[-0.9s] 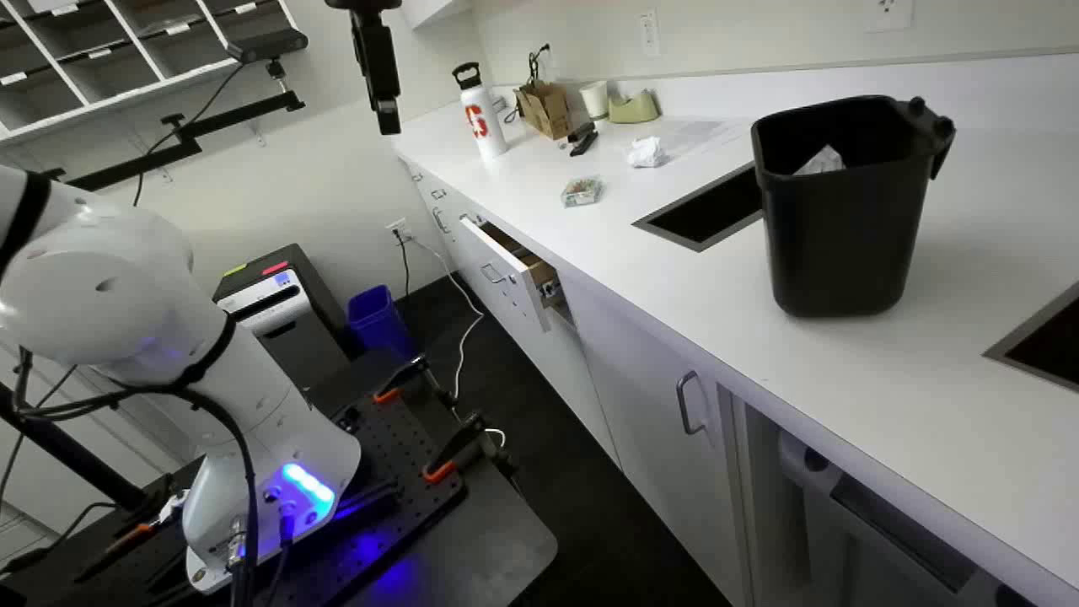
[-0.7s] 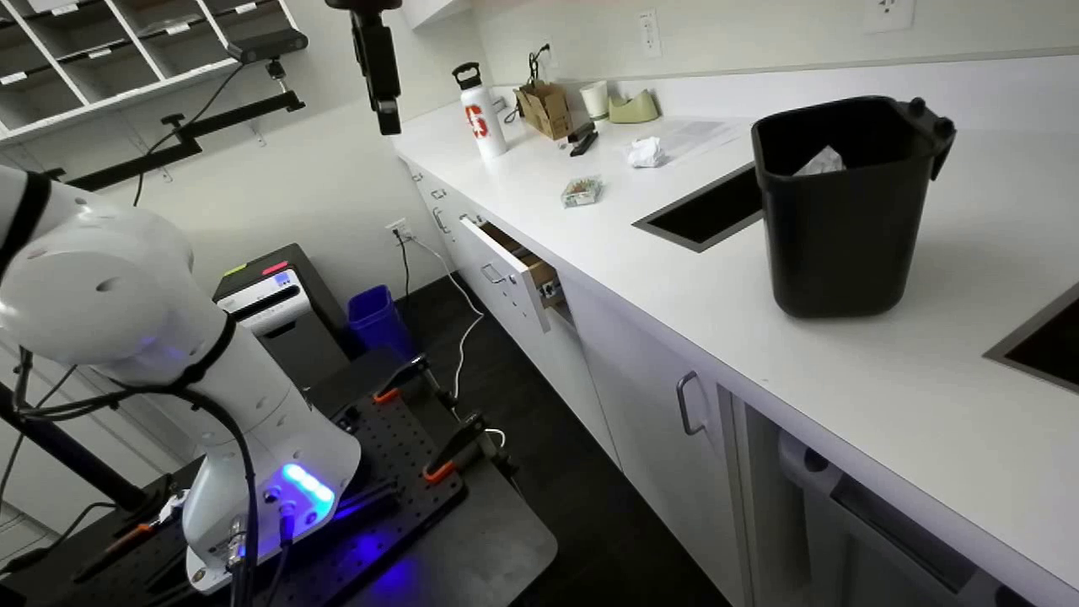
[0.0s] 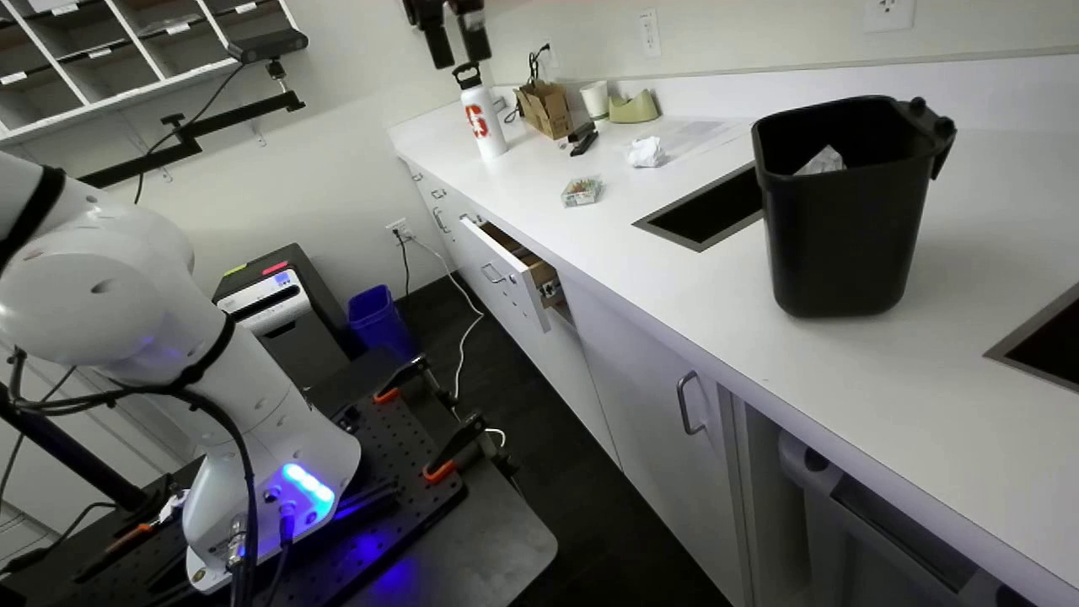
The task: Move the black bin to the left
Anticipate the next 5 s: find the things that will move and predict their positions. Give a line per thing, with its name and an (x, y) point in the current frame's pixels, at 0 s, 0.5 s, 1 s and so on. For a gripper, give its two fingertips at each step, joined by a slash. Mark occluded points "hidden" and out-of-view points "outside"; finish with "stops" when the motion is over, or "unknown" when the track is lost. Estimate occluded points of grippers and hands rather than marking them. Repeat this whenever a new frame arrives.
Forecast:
black plastic bin: (843, 206) (843, 206) (843, 206) (843, 206) (843, 206) (848, 205) (847, 188) (804, 163) (718, 143) (631, 123) (593, 108)
gripper: (489, 58)/(452, 65) (635, 17)/(557, 43) (657, 18)/(576, 47) (794, 96)/(689, 127) (801, 160)/(713, 179) (783, 189)/(750, 195) (771, 191)/(766, 192) (732, 138)/(727, 140) (606, 114)/(603, 116) (548, 117)/(545, 119) (551, 116)/(548, 118)

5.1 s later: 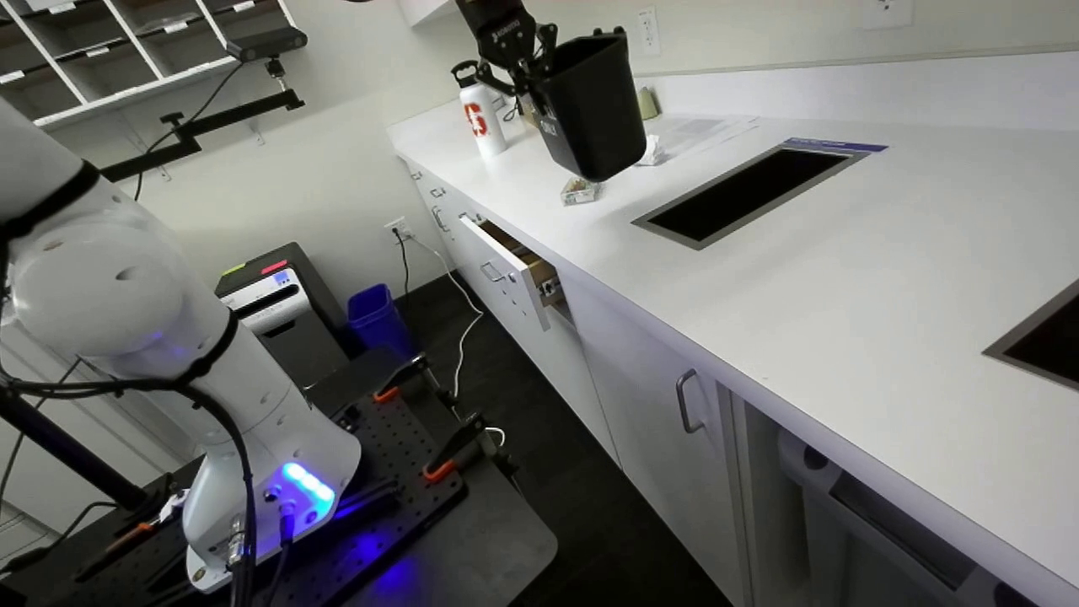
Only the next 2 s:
black plastic bin: (592, 106) (519, 108) (507, 130) (514, 138) (520, 145)
gripper: (547, 114)/(544, 116) (494, 111)/(493, 112) (502, 131)/(501, 132) (513, 137)/(512, 138) (518, 138)/(517, 140)

